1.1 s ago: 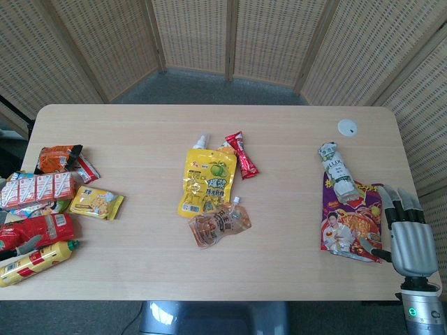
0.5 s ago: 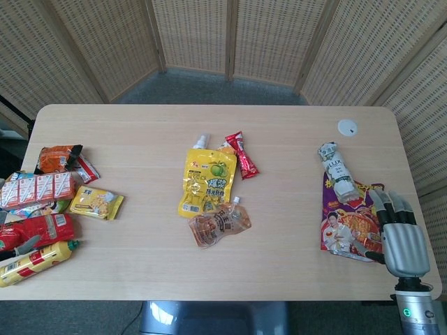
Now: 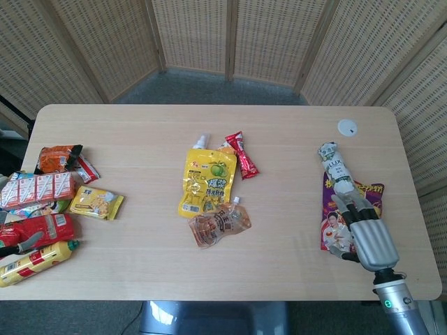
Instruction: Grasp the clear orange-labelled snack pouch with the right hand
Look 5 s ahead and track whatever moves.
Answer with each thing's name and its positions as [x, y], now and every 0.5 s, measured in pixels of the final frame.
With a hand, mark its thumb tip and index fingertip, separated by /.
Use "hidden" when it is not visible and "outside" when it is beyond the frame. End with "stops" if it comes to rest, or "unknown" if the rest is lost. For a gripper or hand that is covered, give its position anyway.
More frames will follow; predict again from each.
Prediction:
right robot hand: [330, 248]/[332, 196] [293, 260]/[270, 216] [265, 259]/[239, 219] [245, 251]/[221, 215] [229, 245]/[207, 213] [223, 241]/[204, 211] [226, 241]/[206, 211] [226, 241]/[206, 211] [225, 243]/[204, 212] [224, 241]/[205, 215] [222, 241]/[208, 219]

